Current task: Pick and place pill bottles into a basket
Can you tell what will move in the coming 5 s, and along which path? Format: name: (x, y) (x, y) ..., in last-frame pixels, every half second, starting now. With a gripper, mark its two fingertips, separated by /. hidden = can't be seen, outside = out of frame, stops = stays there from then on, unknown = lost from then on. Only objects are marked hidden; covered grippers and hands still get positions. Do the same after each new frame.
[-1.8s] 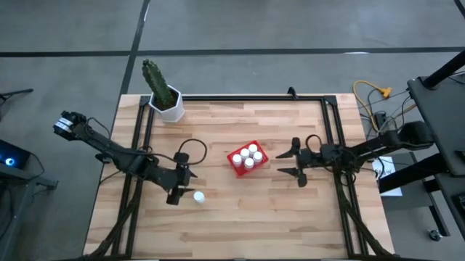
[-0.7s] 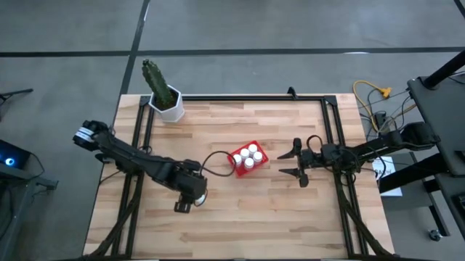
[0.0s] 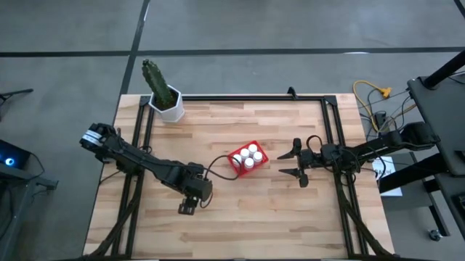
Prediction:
robot's left gripper: (200, 189)/(198, 202) (202, 189)/(199, 202) (202, 190)/(199, 203) (202, 191)/(200, 202) (207, 190)/(206, 197) (226, 163)/(225, 170) (235, 162)/(233, 169) (240, 163)/(238, 169) stops

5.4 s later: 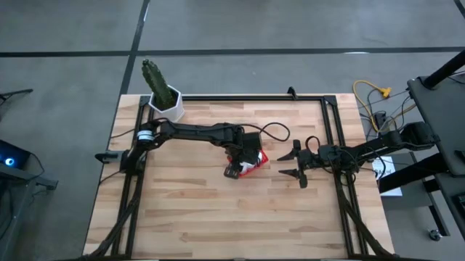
robot's left gripper: (245, 160)/(241, 169) (245, 159)/(241, 169) (246, 157)/(244, 162) (220, 157)/(220, 157) (196, 154)/(195, 155) (188, 158)/(188, 158) (182, 153)/(182, 154) (184, 152)/(184, 152) stops
robot's right gripper: (278, 171)/(277, 161) (278, 171)/(277, 161) (278, 170)/(277, 160) (278, 159)/(278, 158) (284, 151)/(284, 151) (287, 153)/(287, 153) (291, 150)/(291, 150) (293, 149)/(293, 149) (291, 151)/(291, 151) stops

